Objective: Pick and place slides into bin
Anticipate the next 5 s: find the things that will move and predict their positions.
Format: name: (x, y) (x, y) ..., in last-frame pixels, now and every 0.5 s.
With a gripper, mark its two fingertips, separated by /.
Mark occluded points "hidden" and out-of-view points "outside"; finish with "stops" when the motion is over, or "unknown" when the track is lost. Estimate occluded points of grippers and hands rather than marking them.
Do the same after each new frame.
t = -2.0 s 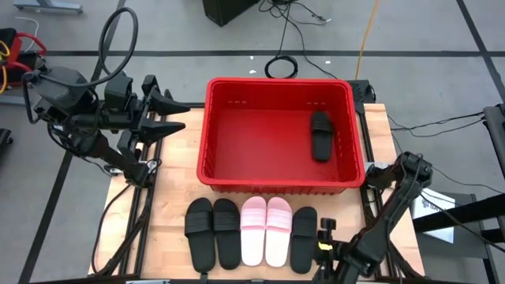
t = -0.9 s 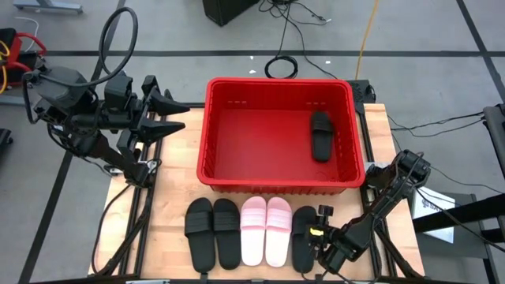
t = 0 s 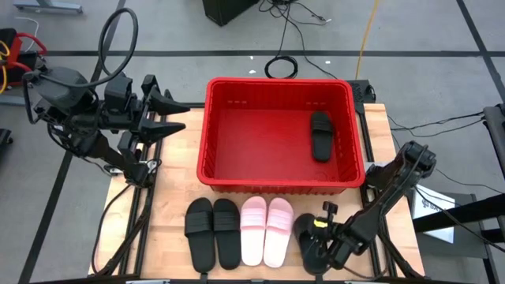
black slide sandal: (311, 244) (323, 242) (318, 218) (320, 159) (321, 121) (322, 92) (324, 122) (320, 143) (326, 151) stops
robot's left gripper: (189, 109)/(186, 126) (189, 110)/(186, 126) (188, 101)/(186, 118) (182, 71)/(182, 87) (183, 59)/(184, 72) (178, 43)/(182, 54) stops
robot's right gripper: (310, 227)/(310, 227) (315, 224)/(315, 224) (303, 200)/(303, 200) (319, 128)/(319, 127) (331, 76)/(331, 75) (332, 69)/(332, 69) (329, 100)/(329, 100) (320, 124)/(320, 124) (326, 139)/(326, 139) stops

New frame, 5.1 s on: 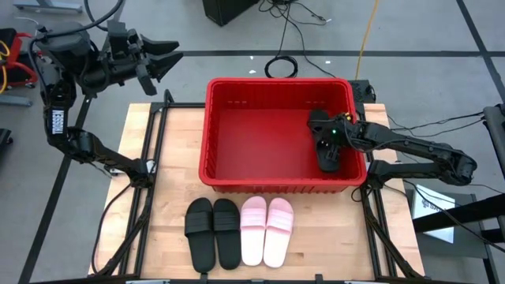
black slide sandal: (327, 147) (330, 147) (333, 148) (332, 151) (329, 156) stops
robot's left gripper: (178, 45)/(182, 54) (179, 49)/(183, 58) (179, 49)/(183, 58) (179, 50)/(184, 60) (180, 54)/(185, 63) (180, 54)/(185, 64) (180, 54)/(185, 64) (180, 54)/(185, 64) (180, 55)/(185, 65) (180, 55)/(185, 65) (182, 59)/(186, 70)
robot's right gripper: (326, 137)/(327, 136) (328, 138)/(330, 134) (338, 143)/(341, 135) (339, 135)/(342, 128) (324, 148)/(326, 141) (310, 151)/(312, 145) (327, 151)/(328, 144) (337, 151)/(339, 145) (320, 141)/(323, 135) (299, 132)/(302, 127) (291, 112)/(295, 108)

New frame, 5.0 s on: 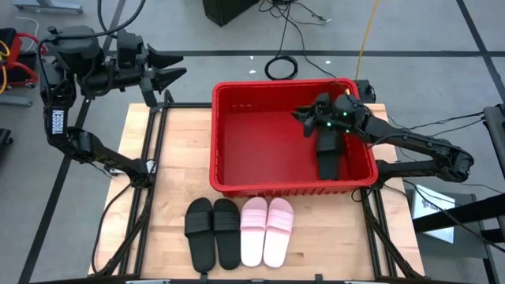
black slide sandal: (328, 156) (328, 156) (328, 156) (328, 156) (328, 156) (329, 153) (332, 151) (332, 150) (326, 151) (328, 150) (331, 146)
robot's right gripper: (291, 112)/(295, 108) (319, 146)/(322, 141) (332, 150)/(334, 145) (328, 151)/(329, 146) (330, 150)/(331, 144) (331, 144)/(331, 143) (338, 143)/(338, 143) (340, 142)/(340, 142) (329, 144)/(329, 144) (334, 140)/(334, 140) (335, 137)/(335, 137)

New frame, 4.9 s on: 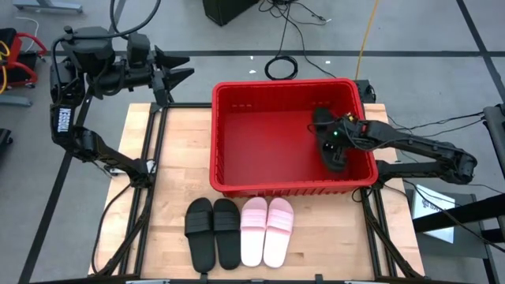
robot's left gripper: (188, 60)/(193, 70) (188, 60)/(193, 70) (188, 60)/(193, 70) (188, 60)/(193, 70) (188, 60)/(193, 70) (188, 60)/(193, 70) (189, 60)/(193, 70) (191, 72)/(193, 83) (190, 84)/(188, 97) (185, 101)/(177, 118) (183, 128)/(174, 147)
robot's right gripper: (334, 138)/(334, 138) (339, 137)/(339, 137) (337, 137)/(337, 136) (341, 135)/(342, 130) (341, 144)/(343, 136) (342, 146)/(345, 136) (324, 140)/(329, 132) (304, 116)/(305, 111) (329, 102)/(321, 94) (323, 125)/(315, 112) (271, 151)/(264, 138)

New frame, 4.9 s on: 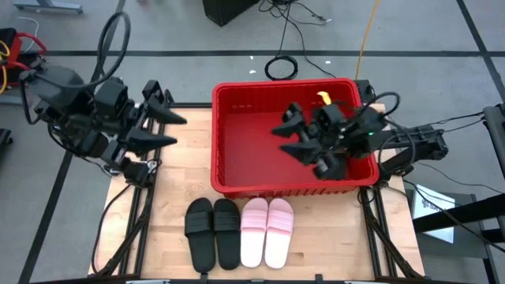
robot's left gripper: (185, 123)/(177, 141) (176, 135)/(168, 154) (171, 140)/(163, 160) (170, 139)/(163, 159) (171, 140)/(163, 160) (169, 155)/(160, 174) (161, 153)/(152, 172) stops
robot's right gripper: (283, 144)/(274, 130) (239, 180)/(233, 167) (233, 217)/(227, 205) (249, 233)/(245, 221) (263, 236)/(261, 223) (264, 236)/(262, 224) (276, 232)/(275, 221) (279, 236)/(279, 225) (281, 235)/(282, 224) (280, 234)/(281, 224) (279, 227)/(281, 217)

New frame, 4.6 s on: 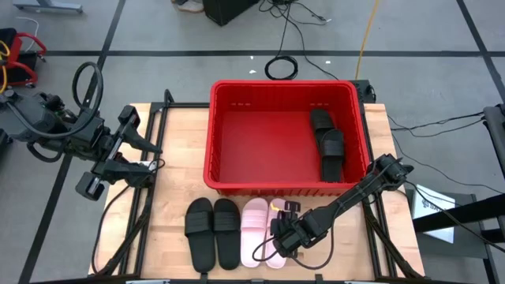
pink slide sandal: (279, 234) (279, 232) (280, 231) (283, 236) (287, 241) (272, 247) (250, 231) (253, 169) (291, 103) (298, 102) (297, 115)
robot's left gripper: (162, 153)/(153, 173) (162, 153)/(153, 173) (162, 153)/(153, 172) (162, 153)/(153, 173) (163, 154)/(155, 174) (163, 154)/(154, 173) (156, 152)/(146, 171) (153, 119)/(148, 139) (154, 93)/(153, 112) (157, 84)/(158, 100) (158, 83)/(159, 100)
robot's right gripper: (280, 233)/(281, 223) (279, 227)/(281, 217) (280, 221)/(280, 220) (282, 225)/(282, 225) (288, 226)/(288, 226) (272, 232)/(272, 232) (246, 215)/(246, 215) (257, 147)/(257, 147) (310, 82)/(310, 82) (306, 87)/(306, 87) (301, 102)/(301, 102)

